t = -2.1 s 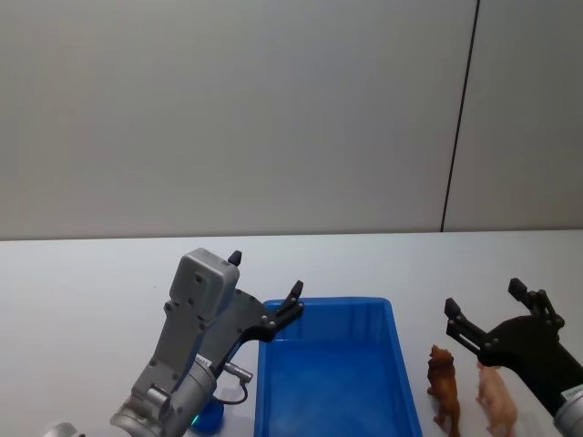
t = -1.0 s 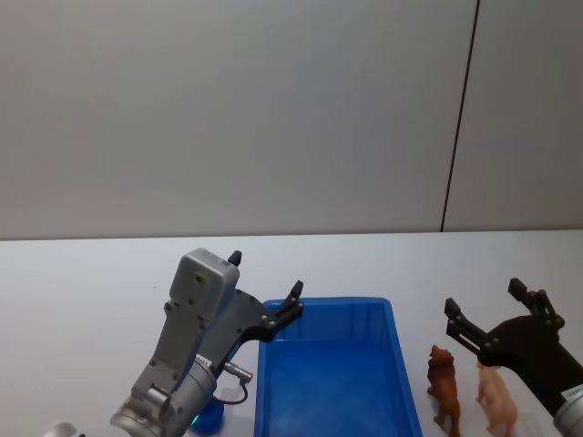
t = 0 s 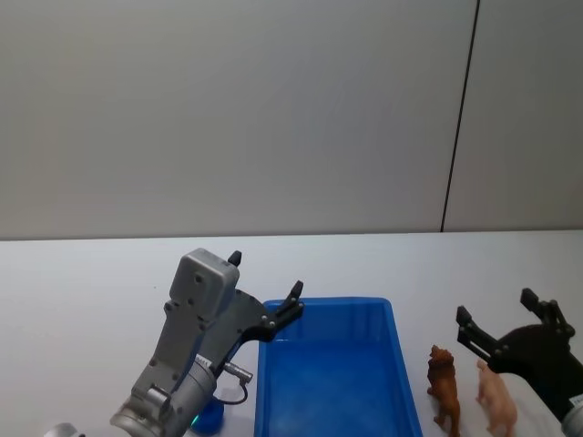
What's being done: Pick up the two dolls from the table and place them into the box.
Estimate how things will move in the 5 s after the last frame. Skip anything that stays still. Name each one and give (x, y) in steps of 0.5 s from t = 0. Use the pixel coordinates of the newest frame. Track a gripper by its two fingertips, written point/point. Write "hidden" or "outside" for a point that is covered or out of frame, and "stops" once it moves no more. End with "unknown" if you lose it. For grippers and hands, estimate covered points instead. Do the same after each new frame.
pink toy pig: (496, 399) (496, 399) (496, 399) (496, 399) (496, 397) (492, 384) (472, 344) (412, 340) (326, 411) (321, 422) (321, 422)
robot's right gripper: (460, 313)/(520, 295) (478, 347)/(539, 332) (481, 384)/(543, 371) (475, 405)/(534, 392) (476, 409)/(510, 402) (478, 401)/(499, 396) (459, 359)/(481, 352) (405, 340)/(425, 331) (348, 357)/(386, 336) (366, 355)/(420, 331) (421, 350)/(481, 333)

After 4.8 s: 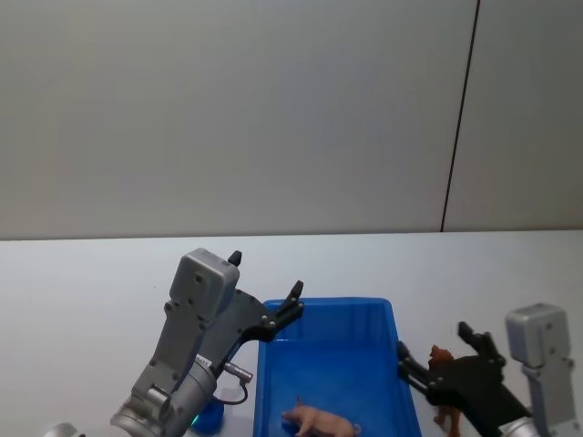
brown toy lion: (444, 387) (444, 387) (444, 387) (444, 387) (447, 375) (432, 340) (380, 329) (310, 369) (297, 379) stops
robot's left gripper: (237, 256)/(295, 285) (237, 256)/(295, 285) (237, 256)/(295, 285) (237, 256)/(295, 285) (237, 256)/(295, 285) (237, 256)/(295, 285) (237, 256)/(295, 285) (237, 256)/(295, 285) (237, 256)/(295, 285) (237, 256)/(295, 285) (218, 267)/(277, 294)
robot's right gripper: (401, 348)/(459, 328) (436, 364)/(497, 348) (428, 394)/(485, 377) (428, 406)/(464, 396) (443, 402)/(459, 398) (432, 365)/(448, 360) (379, 339)/(395, 333) (344, 341)/(382, 326) (380, 337)/(436, 321) (433, 335)/(494, 324) (452, 335)/(515, 326)

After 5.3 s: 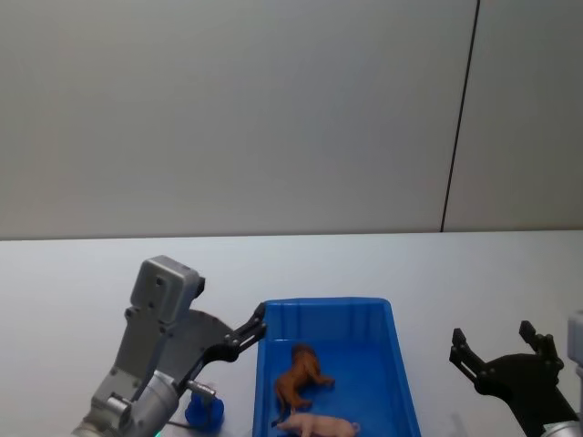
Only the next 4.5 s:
round blue doll: (205, 412) (205, 412) (205, 412) (205, 411) (205, 410) (202, 390) (220, 378) (271, 384) (321, 390) (351, 393)
robot's left gripper: (200, 284)/(257, 309) (183, 316)/(238, 339) (180, 346)/(232, 369) (183, 366)/(232, 388) (192, 384)/(219, 396) (193, 383)/(207, 389) (198, 341)/(208, 345) (236, 298)/(242, 302) (286, 279)/(299, 290) (334, 263)/(366, 299)

